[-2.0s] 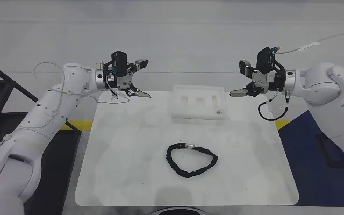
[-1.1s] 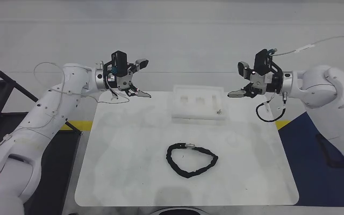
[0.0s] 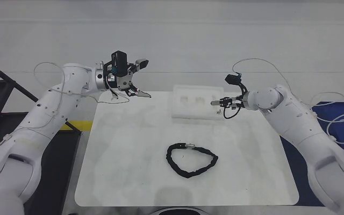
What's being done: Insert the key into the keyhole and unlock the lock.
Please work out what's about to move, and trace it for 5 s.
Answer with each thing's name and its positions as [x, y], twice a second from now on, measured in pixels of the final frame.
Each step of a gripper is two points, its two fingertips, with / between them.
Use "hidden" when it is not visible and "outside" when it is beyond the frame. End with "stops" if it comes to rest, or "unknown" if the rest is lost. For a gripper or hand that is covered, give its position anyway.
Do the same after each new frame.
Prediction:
silver key: [219, 112] [219, 112] [219, 112] [219, 112] [219, 112] [219, 112] [219, 112] [219, 111] [219, 110] [218, 109] [216, 105]
right gripper: [211, 103]/[221, 104] [209, 105]/[219, 106] [207, 106]/[218, 108] [206, 108]/[219, 110] [207, 109]/[219, 112] [210, 110]/[220, 112] [214, 110]/[220, 113] [216, 110]/[220, 112] [217, 109]/[220, 110] [217, 107]/[220, 109] [217, 104]/[219, 105]

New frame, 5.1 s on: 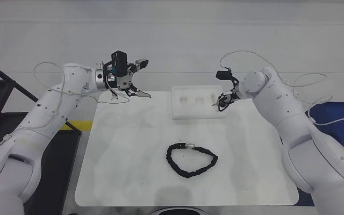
silver key: [216, 104] [217, 102] [222, 110] stops
left gripper: [148, 61]/[150, 97] [148, 61]/[150, 97] [148, 61]/[150, 97] [148, 61]/[150, 97] [148, 61]/[150, 97] [149, 65]/[152, 100] [151, 69]/[153, 104] [152, 74]/[155, 107] [162, 85]/[163, 116] [173, 97]/[172, 127] [183, 109]/[181, 137]
right gripper: [217, 103]/[218, 104] [219, 102]/[221, 103] [225, 111]/[227, 112] stops

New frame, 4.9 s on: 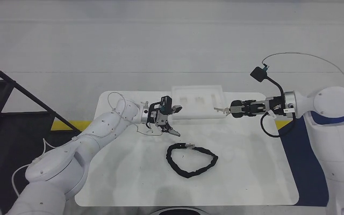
silver key: [223, 110] [223, 110] [223, 110] [223, 110] [223, 110] [223, 110] [223, 110] [221, 112] [226, 119] [230, 123] [228, 123]
black chain lock: [191, 160] [191, 160] [191, 160] [191, 160] [191, 160] [192, 160] [192, 157] [193, 147] [200, 135] [203, 132] [203, 129]
left gripper: [182, 107]/[180, 135] [186, 118]/[183, 146] [191, 128]/[186, 154] [192, 134]/[189, 155] [193, 139]/[190, 154] [193, 143]/[191, 150] [195, 139]/[194, 142] [202, 126]/[200, 130] [209, 121]/[207, 125] [211, 117]/[209, 121] [211, 117]/[210, 121]
right gripper: [226, 111]/[228, 112] [226, 111]/[228, 112] [226, 111]/[228, 112] [226, 111]/[228, 112] [226, 111]/[228, 112] [226, 111]/[228, 112] [226, 111]/[228, 112] [225, 112]/[226, 113] [230, 118]/[231, 120] [234, 122]/[236, 124] [233, 123]/[235, 124]

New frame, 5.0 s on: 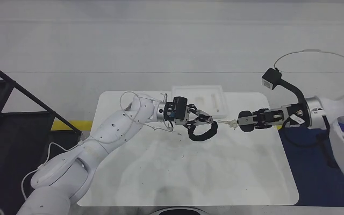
silver key: [228, 123] [232, 123] [237, 124] [240, 124] stops
black chain lock: [203, 129] [209, 133] [215, 131] [219, 134] [221, 135] [221, 135] [221, 135] [220, 136] stops
left gripper: [211, 117]/[210, 121] [219, 119]/[217, 123] [226, 119]/[224, 123] [231, 120]/[230, 124] [233, 121]/[231, 125] [234, 121]/[232, 126] stops
right gripper: [233, 123]/[235, 124] [236, 122]/[238, 124] [241, 123]/[242, 125] [244, 123]/[245, 125] stops

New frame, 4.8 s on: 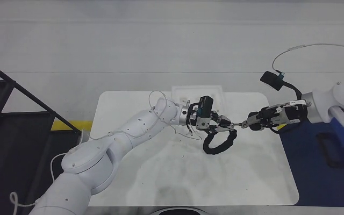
silver key: [240, 125] [240, 125] [240, 126] [239, 126] [238, 126] [238, 127] [238, 126] [237, 123] [229, 114] [223, 106] [225, 107]
black chain lock: [220, 138] [219, 138] [219, 138] [219, 138] [220, 138] [221, 138] [221, 138] [220, 138] [213, 131] [209, 125] [211, 126]
left gripper: [233, 124]/[231, 128] [232, 123]/[231, 127] [232, 124]/[231, 128] [232, 123]/[231, 128] [233, 123]/[231, 127] [234, 124]/[232, 128] [234, 124]/[232, 129] [231, 122]/[230, 126] [223, 114]/[223, 118] [217, 107]/[218, 111] [220, 107]/[220, 112]
right gripper: [243, 124]/[245, 125] [243, 125]/[245, 126] [243, 125]/[245, 127] [242, 125]/[243, 127] [240, 126]/[242, 127] [240, 126]/[241, 127] [236, 121]/[243, 125] [230, 114]/[248, 117] [227, 117]/[247, 105] [224, 121]/[245, 95] [225, 126]/[241, 95]

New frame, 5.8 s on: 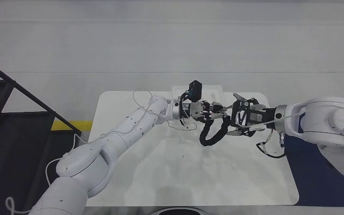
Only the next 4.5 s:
silver key: [230, 107] [231, 110] [231, 107] [230, 107] [230, 111] [230, 114] [229, 116] [228, 117] [229, 114] [227, 109]
left gripper: [225, 108]/[224, 113] [227, 109]/[226, 113] [227, 107]/[226, 112] [226, 107]/[225, 112] [225, 111]/[224, 115] [225, 114]/[223, 119] [224, 115]/[223, 120] [224, 116]/[222, 120] [224, 114]/[222, 118] [222, 109]/[221, 113]
right gripper: [226, 134]/[234, 94] [226, 133]/[234, 93] [226, 132]/[233, 92] [231, 128]/[236, 89] [230, 124]/[233, 99] [229, 119]/[229, 108] [227, 117]/[227, 112] [226, 117]/[226, 113] [228, 115]/[233, 107] [235, 110]/[249, 90]

